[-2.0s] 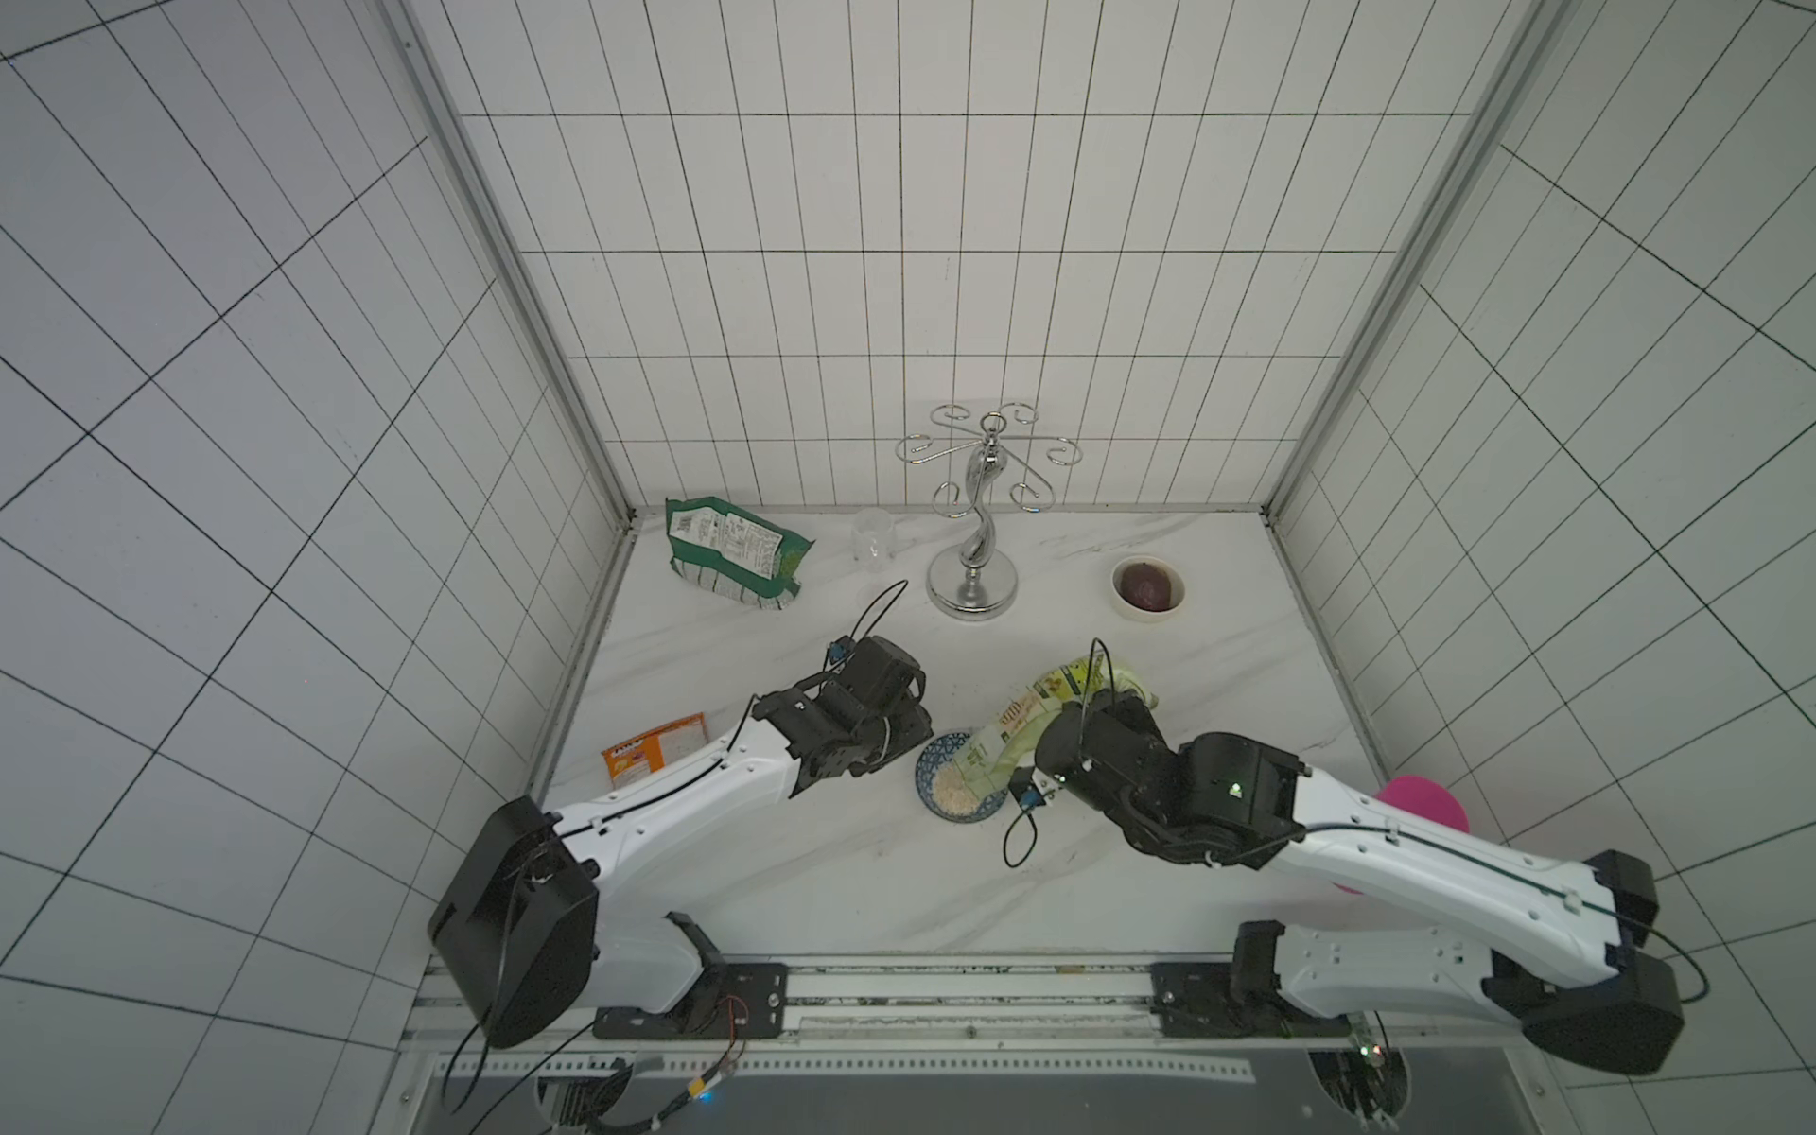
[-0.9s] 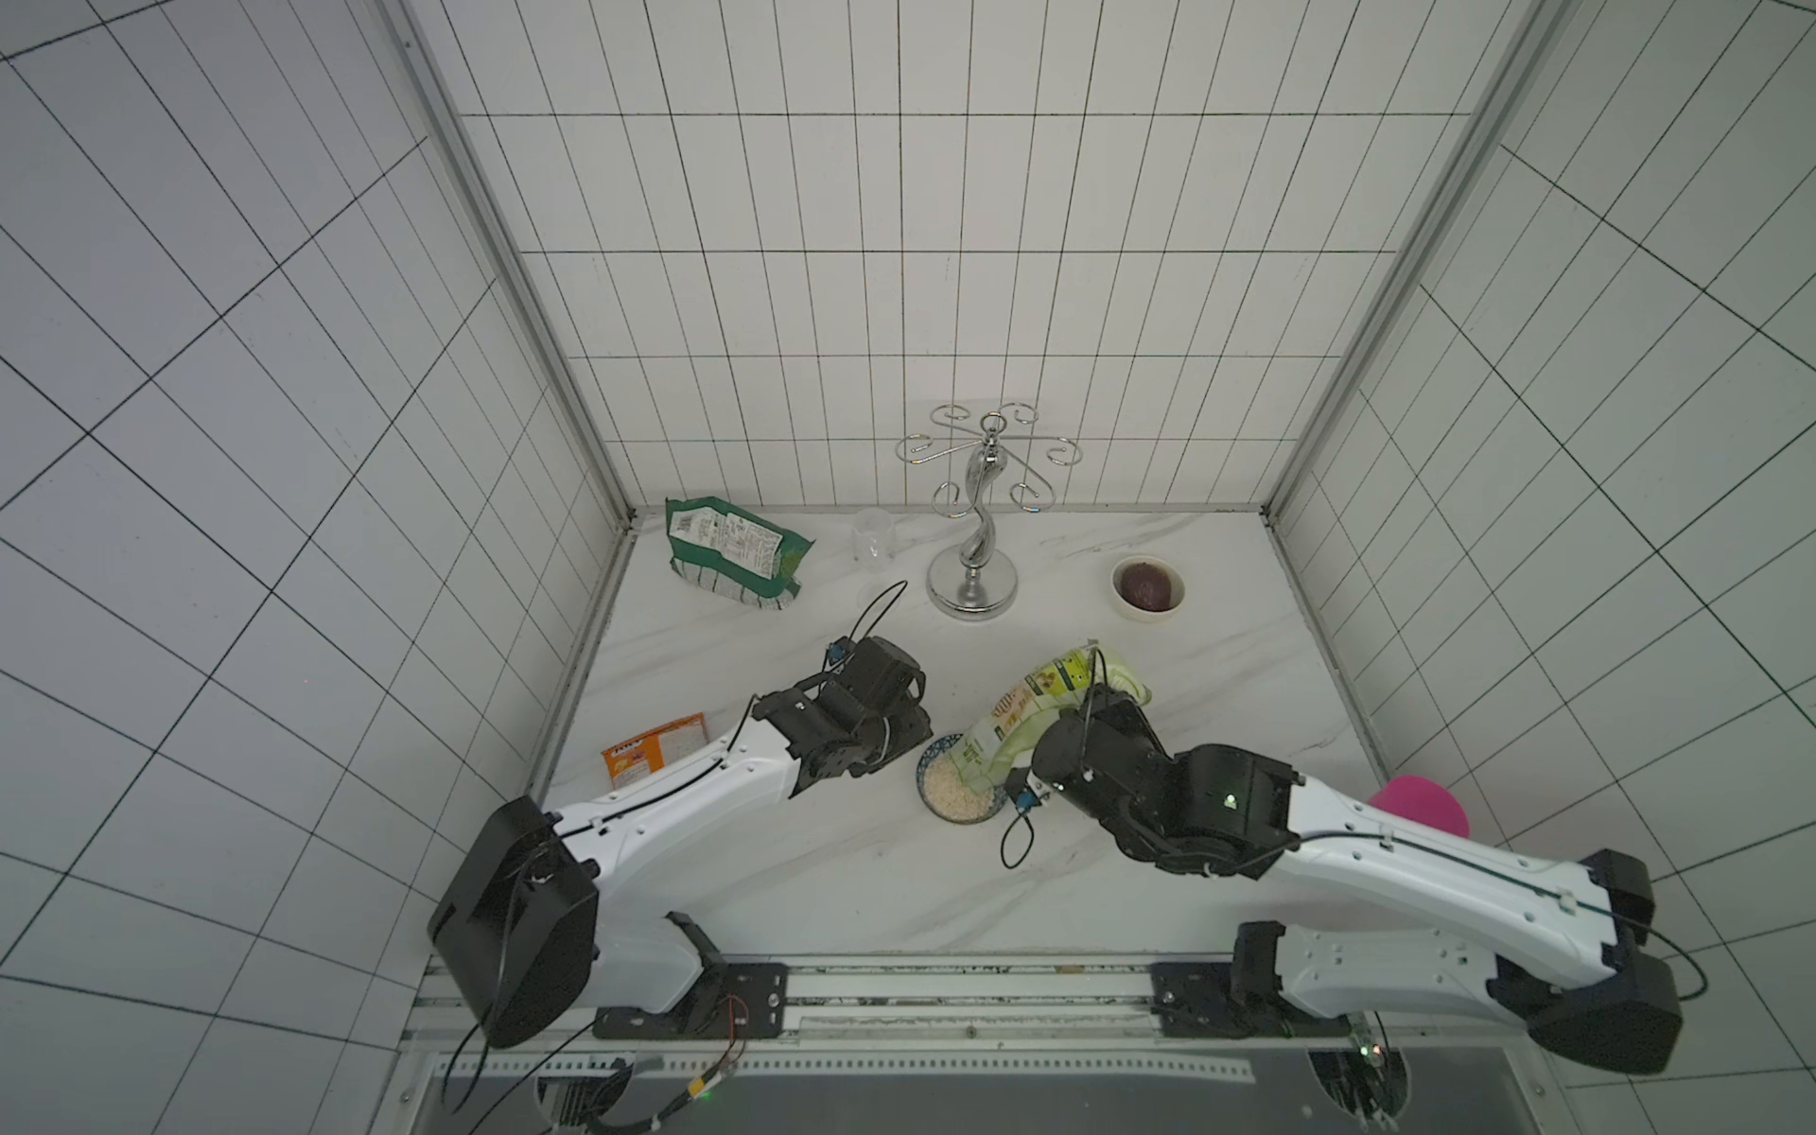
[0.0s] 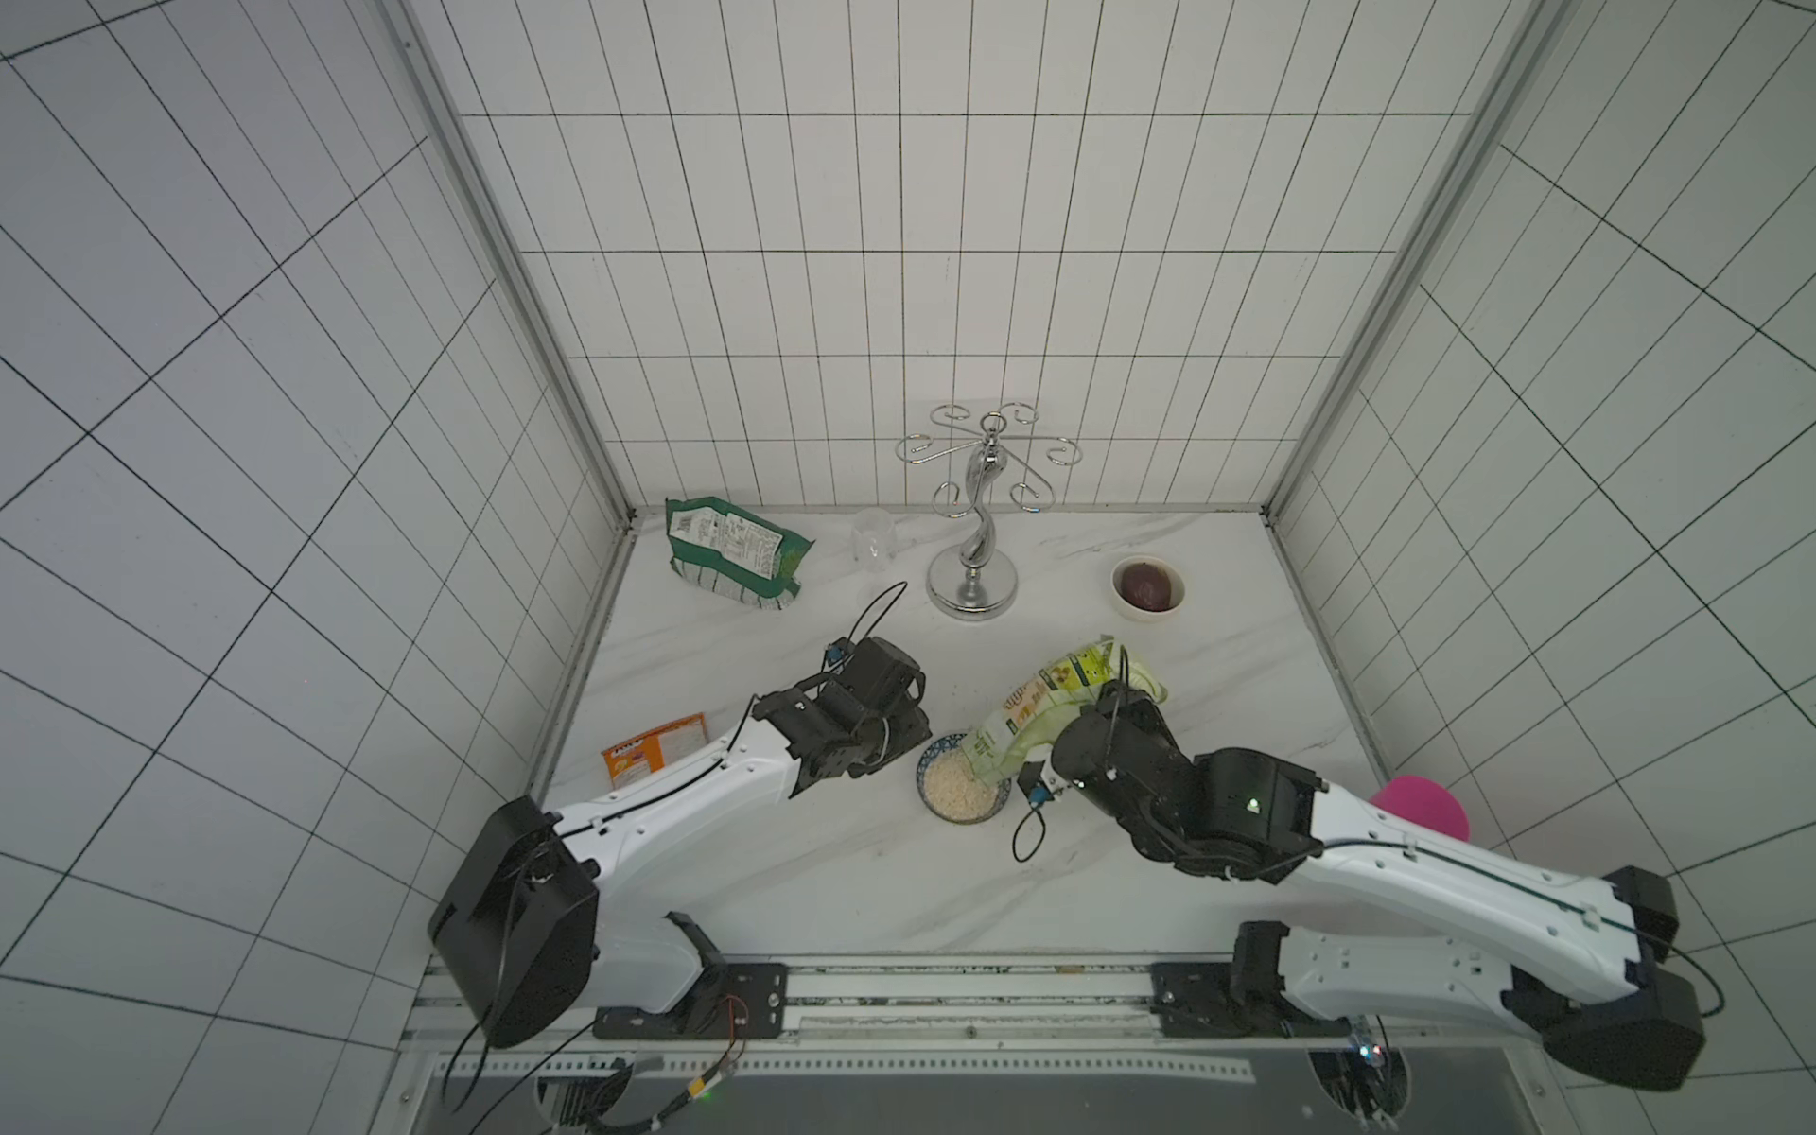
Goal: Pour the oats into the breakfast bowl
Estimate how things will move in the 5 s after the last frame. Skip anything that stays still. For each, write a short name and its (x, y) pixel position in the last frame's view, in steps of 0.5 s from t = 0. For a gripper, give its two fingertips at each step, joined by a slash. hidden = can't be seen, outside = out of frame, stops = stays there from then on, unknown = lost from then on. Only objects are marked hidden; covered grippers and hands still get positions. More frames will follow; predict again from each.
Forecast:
robot's right gripper: (1115, 695)/(1110, 686) (1123, 703)/(1118, 693) (1121, 705)/(1116, 696) (1118, 702)/(1113, 693) (1113, 697)/(1108, 688) (1111, 694)/(1105, 685) (1117, 691)/(1111, 682) (1113, 697)/(1108, 689) (1112, 702)/(1108, 693) (1122, 716)/(1121, 706) (1133, 724)/(1135, 713)

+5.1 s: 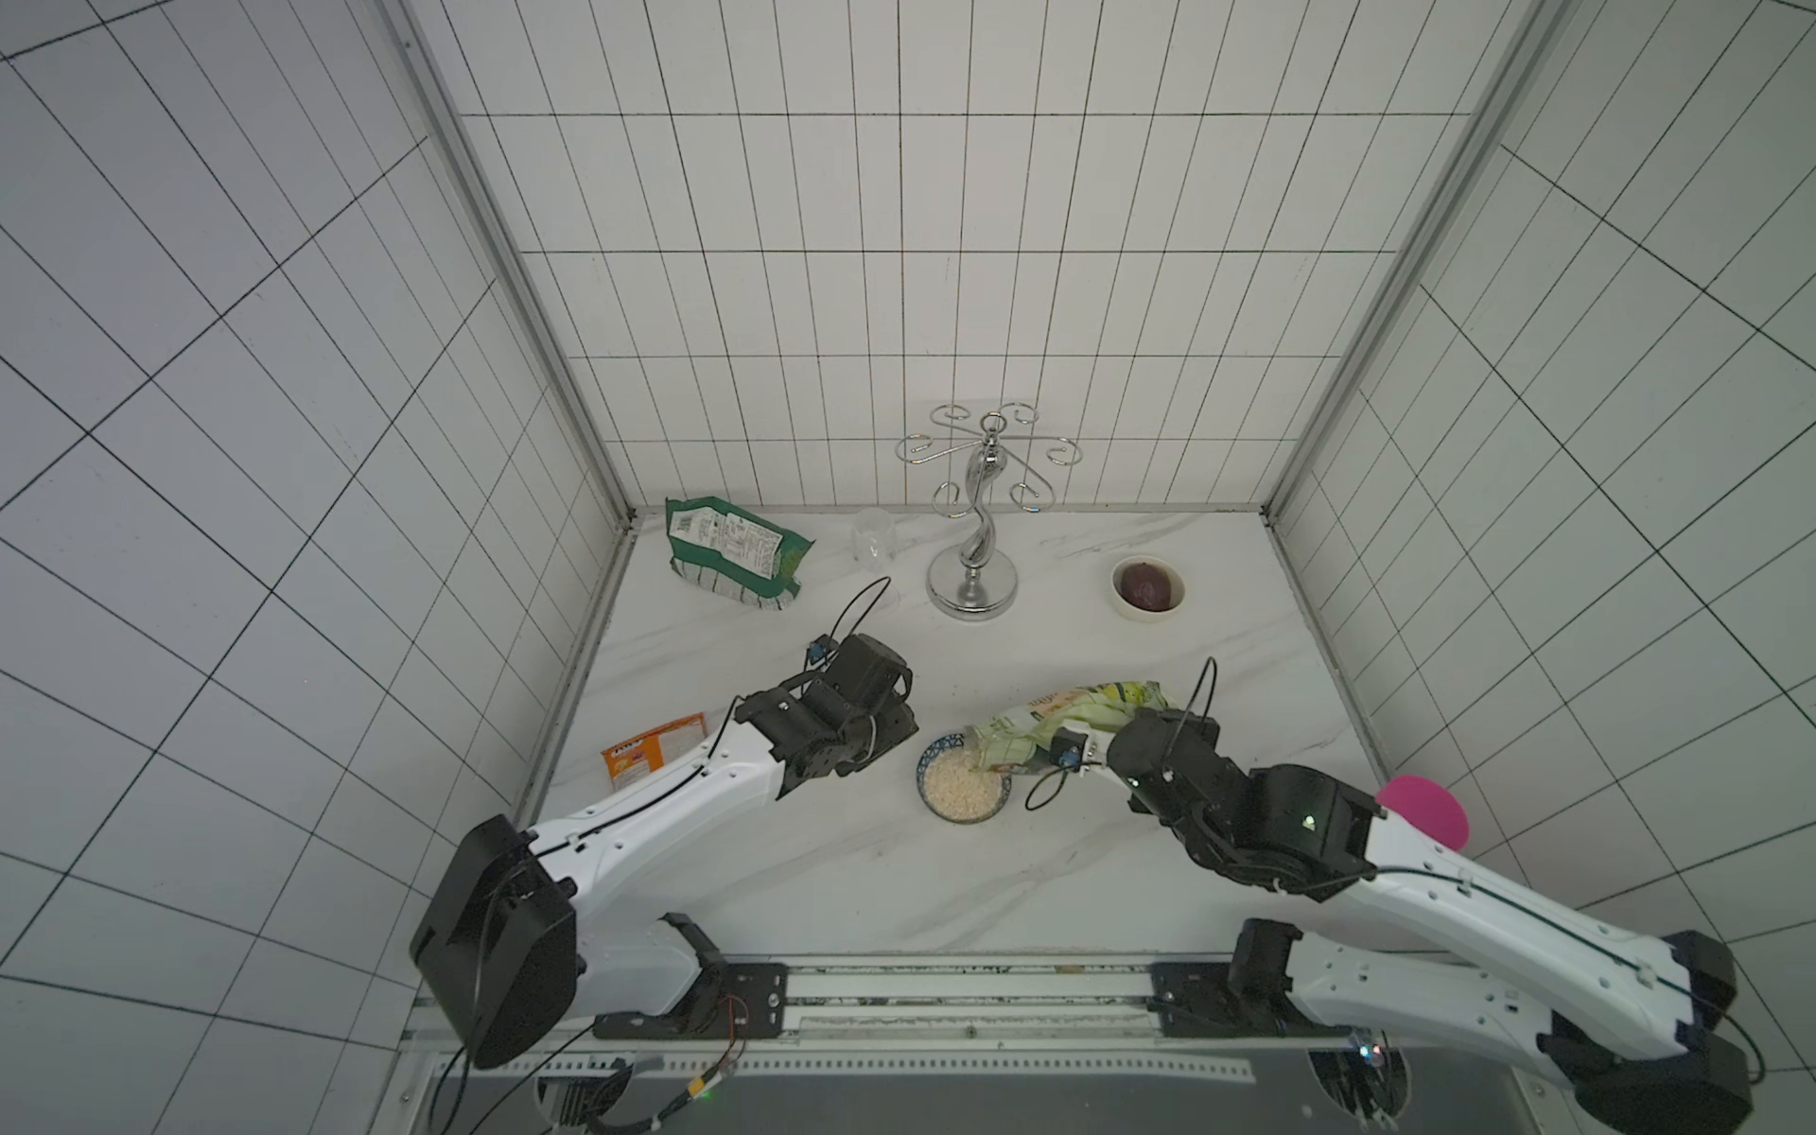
green oats bag: (1075, 729) (1084, 729) (1087, 713) (1084, 692) (1082, 689) (1084, 672) (1077, 690) (1073, 703) (1075, 710) stops
robot's left gripper: (881, 733)/(909, 714) (877, 732)/(905, 712) (875, 730)/(903, 711) (877, 731)/(904, 711) (880, 732)/(908, 712) (885, 737)/(913, 718) (889, 741)/(917, 722) (892, 739)/(922, 719) (941, 743)/(980, 726) (981, 729)/(1020, 713) (1016, 698)/(1052, 681)
robot's right gripper: (1139, 723)/(1141, 713) (1155, 726)/(1161, 716) (1167, 718)/(1176, 710) (1159, 723)/(1170, 719) (1136, 721)/(1147, 720) (1123, 733)/(1133, 733) (1086, 754)/(1120, 754) (1075, 745)/(1147, 733) (1095, 725)/(1169, 697) (1093, 719)/(1121, 704) (1105, 736)/(1106, 736)

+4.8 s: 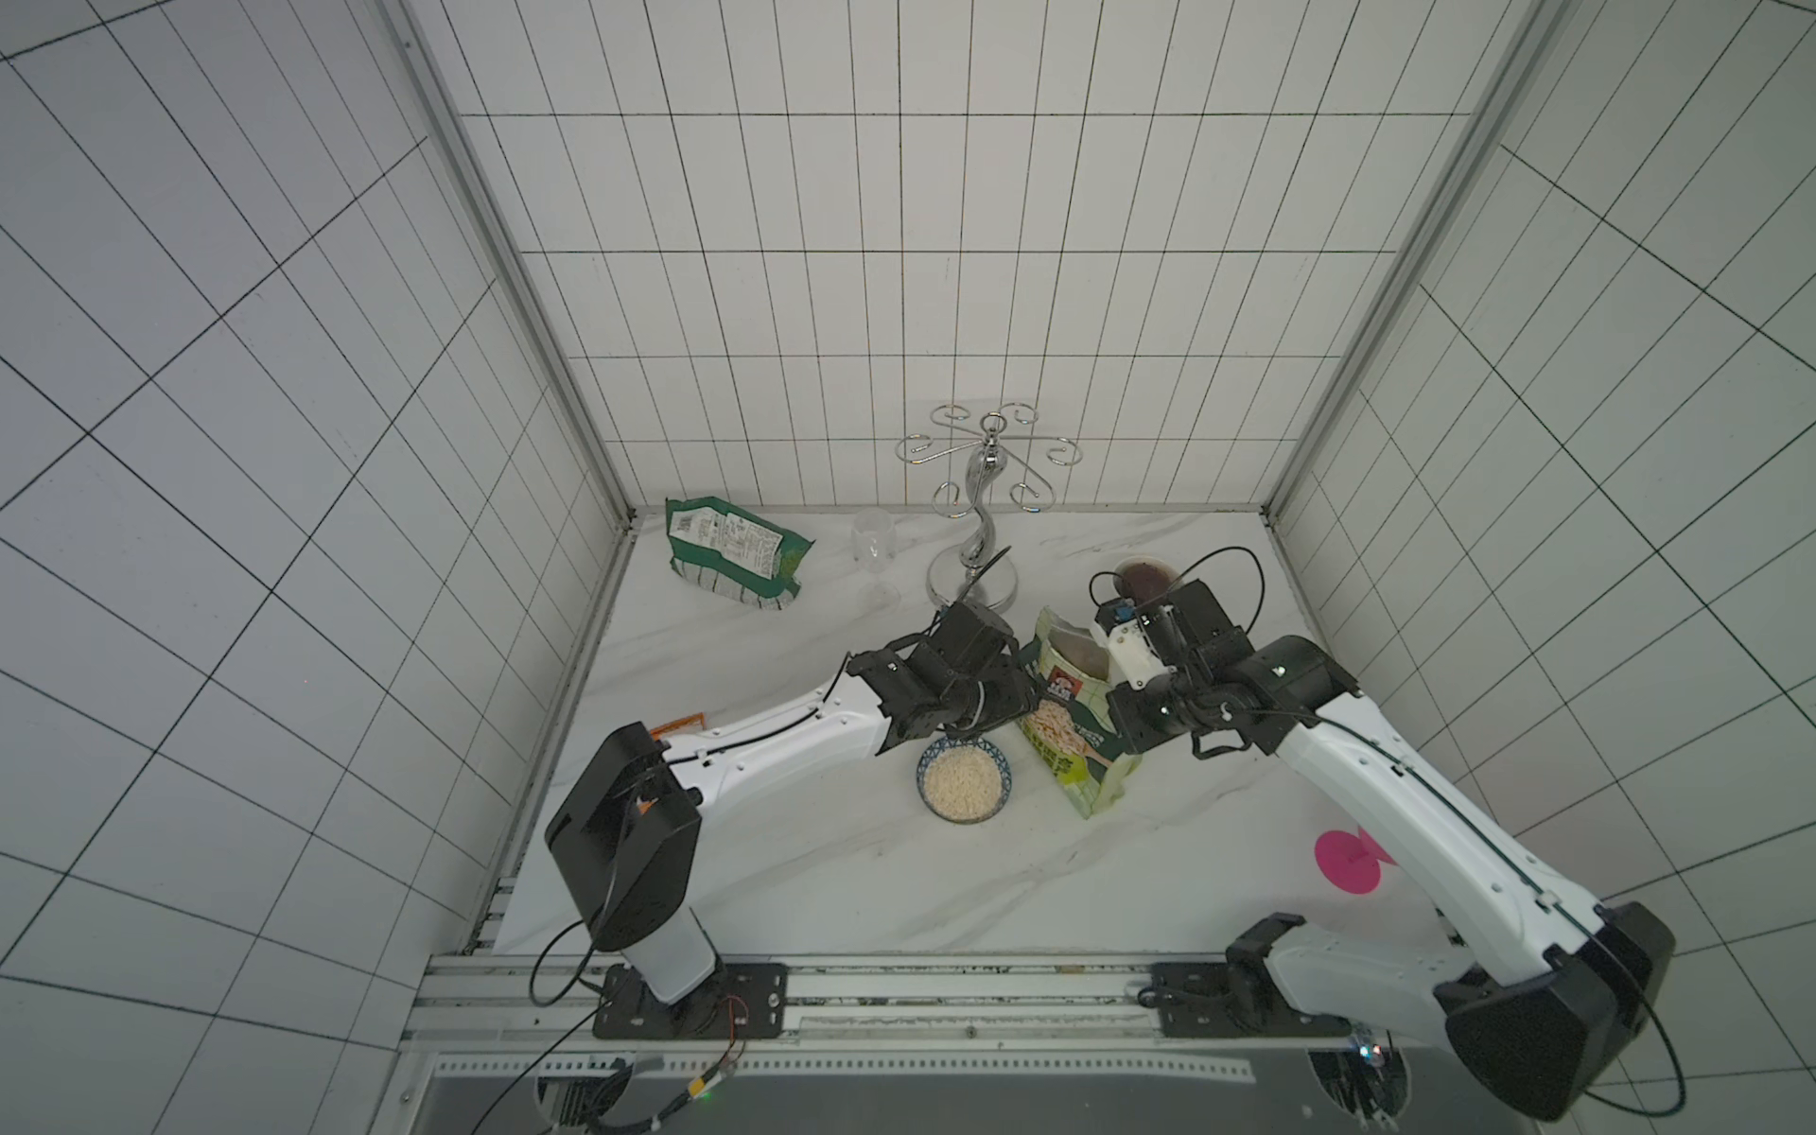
robot's left gripper: (1003, 710)/(1040, 694) (1017, 697)/(1051, 680) (992, 708)/(1027, 691) (992, 708)/(1026, 692) (995, 712)/(1030, 695) (995, 712)/(1030, 695) (995, 712)/(1029, 696) (985, 713)/(1020, 697) (974, 714)/(1011, 698) (959, 716)/(1001, 699) (937, 709)/(980, 691)
robot's right gripper: (1109, 716)/(1110, 715) (1093, 739)/(1128, 726) (1080, 708)/(1102, 699) (1088, 709)/(1105, 703) (1091, 695)/(1091, 695) (1085, 677)/(1086, 677) (1071, 666)/(1084, 663) (1069, 657)/(1075, 655) (1061, 634)/(1062, 634) (1055, 619)/(1056, 619) (1066, 640)/(1092, 635)

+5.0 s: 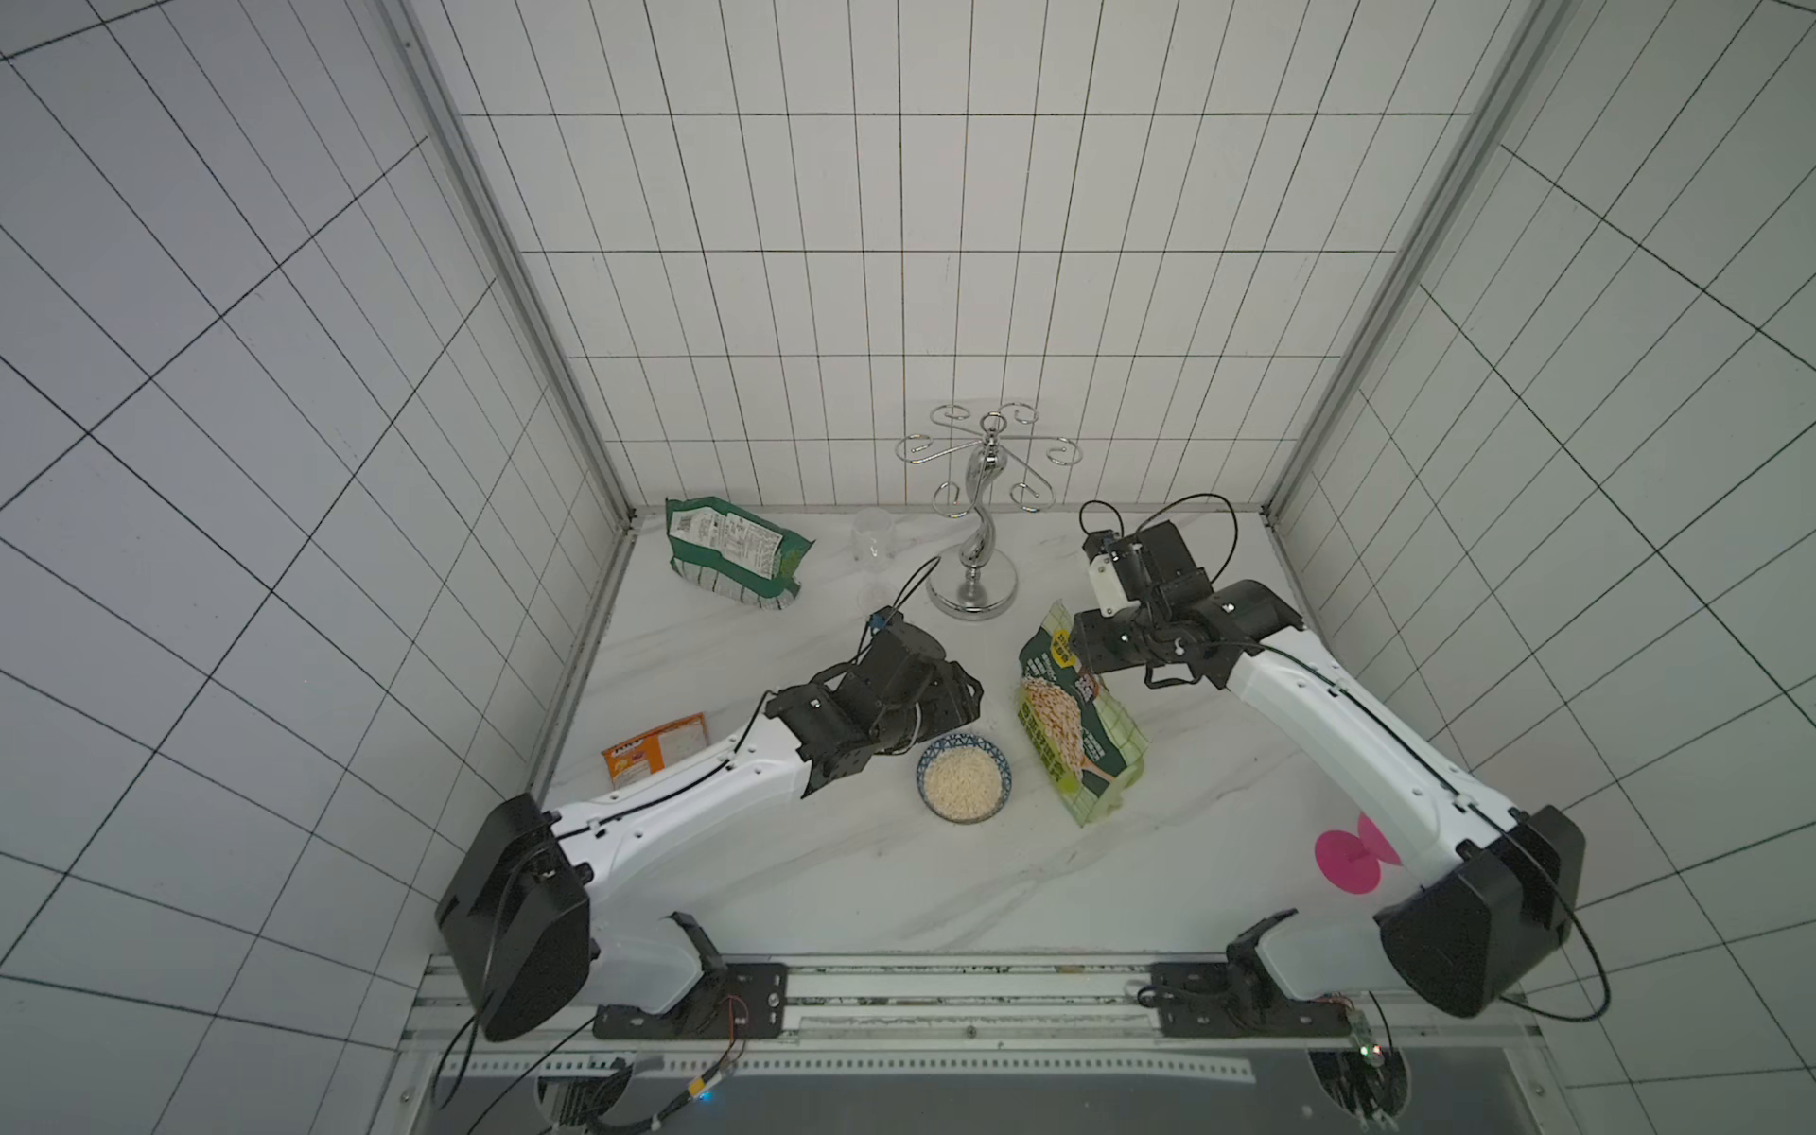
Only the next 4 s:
robot's left gripper: (935, 708)/(978, 690) (928, 706)/(971, 688) (899, 708)/(948, 688) (831, 685)/(898, 660) (689, 651)/(757, 609) (656, 676)/(723, 645) (672, 673)/(739, 655) (681, 645)/(747, 632) (681, 642)/(747, 628)
robot's right gripper: (1069, 643)/(1094, 638) (1081, 663)/(1081, 662) (1095, 676)/(1095, 676) (1086, 669)/(1156, 649) (1216, 612)/(1302, 629) (1215, 660)/(1284, 684) (1203, 643)/(1271, 660) (1185, 652)/(1253, 662) (1186, 652)/(1253, 662)

